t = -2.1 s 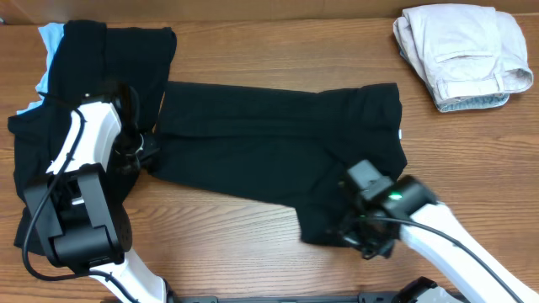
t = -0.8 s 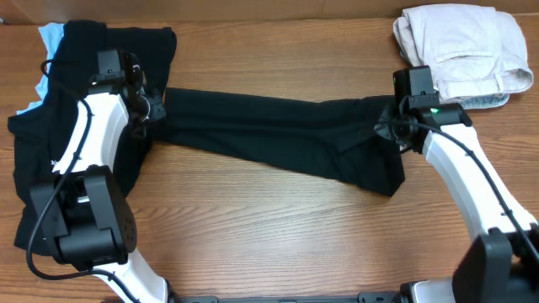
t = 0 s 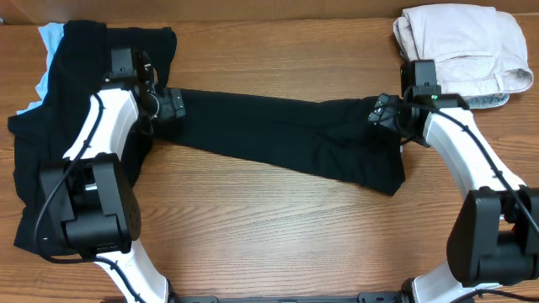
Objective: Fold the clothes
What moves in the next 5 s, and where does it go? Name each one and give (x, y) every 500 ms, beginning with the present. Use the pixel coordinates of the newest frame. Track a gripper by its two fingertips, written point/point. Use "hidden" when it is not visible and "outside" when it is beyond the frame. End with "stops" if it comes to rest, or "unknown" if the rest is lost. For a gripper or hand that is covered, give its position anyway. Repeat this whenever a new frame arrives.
black t-shirt: (289, 137) (289, 137) (289, 137) (289, 137) (285, 139) (285, 139) (299, 139) (312, 140) stops
robot's left gripper: (145, 118)/(181, 109) (141, 100)/(178, 98) (164, 112)/(195, 113) (171, 112)/(197, 114) (172, 120)/(173, 120) (173, 107)/(173, 107) (248, 113)/(248, 113) (272, 113)/(272, 113) (263, 103)/(298, 111) (235, 96)/(271, 104) (226, 92)/(262, 104)
robot's right gripper: (382, 114)/(419, 130) (381, 84)/(424, 100) (375, 92)/(416, 106) (375, 96)/(417, 110) (375, 98)/(415, 111) (370, 117)/(408, 130) (371, 114)/(408, 128) (371, 114)/(409, 127) (371, 113)/(409, 127) (373, 115)/(410, 129) (361, 129)/(397, 142)

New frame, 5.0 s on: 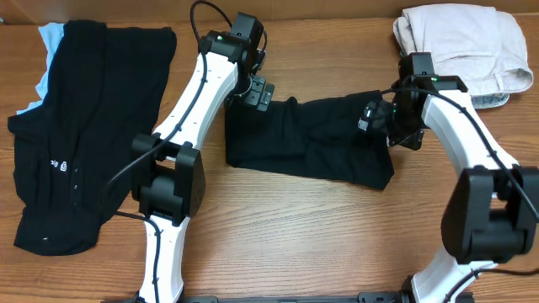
black t-shirt: (312, 141) (312, 141) (324, 142) (351, 146) (335, 139) (307, 139) (280, 133) (280, 134) (280, 134) (284, 131) (288, 128)
robot's left gripper: (226, 92)/(262, 104) (219, 95)/(255, 107) (216, 100)/(252, 112) (179, 92)/(218, 100) (134, 95)/(175, 95) (140, 88)/(180, 86) (148, 100)/(186, 98) (151, 97)/(189, 95) (153, 96)/(191, 94) stops
robot's right gripper: (362, 128)/(398, 141) (358, 136)/(394, 147) (379, 142)/(380, 142) (418, 147)/(419, 147) (358, 118)/(358, 118) (301, 124)/(301, 124) (269, 109)/(274, 109) (249, 110)/(273, 109) (283, 121)/(309, 122) (288, 165)/(288, 165) (329, 147)/(330, 147)

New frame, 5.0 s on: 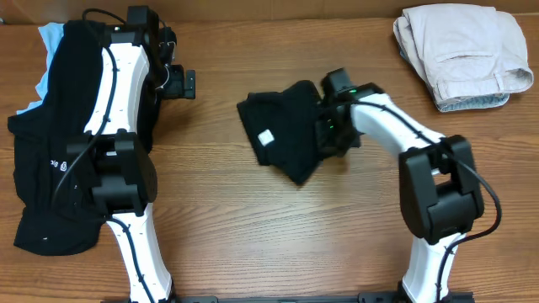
black t-shirt: (288, 128) (303, 131) (312, 132) (312, 132) (314, 130) (318, 114) (355, 77) (419, 40) hidden hidden hidden
robot's left gripper: (156, 98)/(194, 96) (159, 96)/(196, 95) (159, 94)/(196, 92) (159, 94)/(196, 92) (159, 93)/(196, 92) (159, 94)/(196, 92) (159, 93)/(196, 92) (159, 93)/(196, 91) (159, 90)/(196, 88) (159, 84)/(196, 83) (159, 80)/(196, 78)
robot's right gripper: (329, 147)/(330, 147) (353, 125)/(383, 124) (272, 152)/(304, 130) (278, 163)/(307, 140) (294, 147)/(303, 140) (307, 134)/(309, 133) (356, 28)/(359, 28) outside outside outside (496, 13)/(504, 11)

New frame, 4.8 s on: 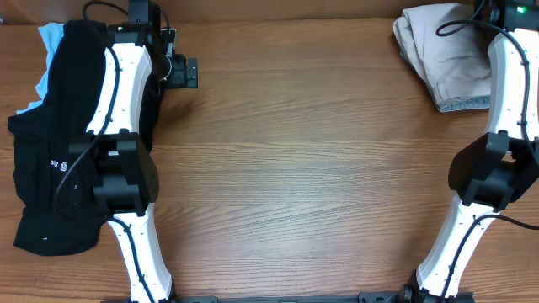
robot's left gripper: (159, 83)/(196, 81) (158, 74)/(195, 73) (158, 74)/(195, 72) (158, 74)/(195, 72) (158, 74)/(195, 72) (158, 74)/(195, 72) (158, 74)/(195, 72) (158, 74)/(195, 72) (158, 74)/(195, 72) (158, 74)/(195, 72) (171, 39)/(215, 43)
robot's right gripper: (512, 6)/(515, 6) (444, 19)/(490, 14) (433, 6)/(480, 10) (447, 37)/(506, 37) (439, 56)/(494, 59) (390, 62)/(447, 43) (366, 162)/(411, 144) (370, 175)/(413, 167) (375, 176)/(419, 168) stops

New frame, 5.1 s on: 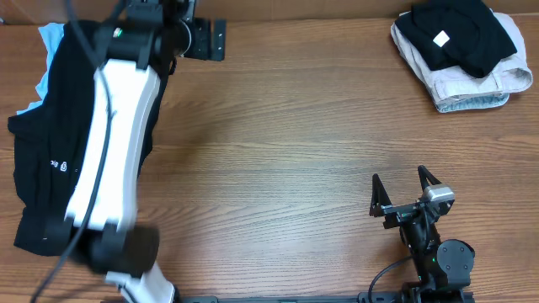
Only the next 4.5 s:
robot's left gripper: (174, 23)/(222, 31) (135, 37)/(191, 49) (148, 138)/(198, 150) (147, 166)/(195, 174) (154, 174)/(199, 182) stops

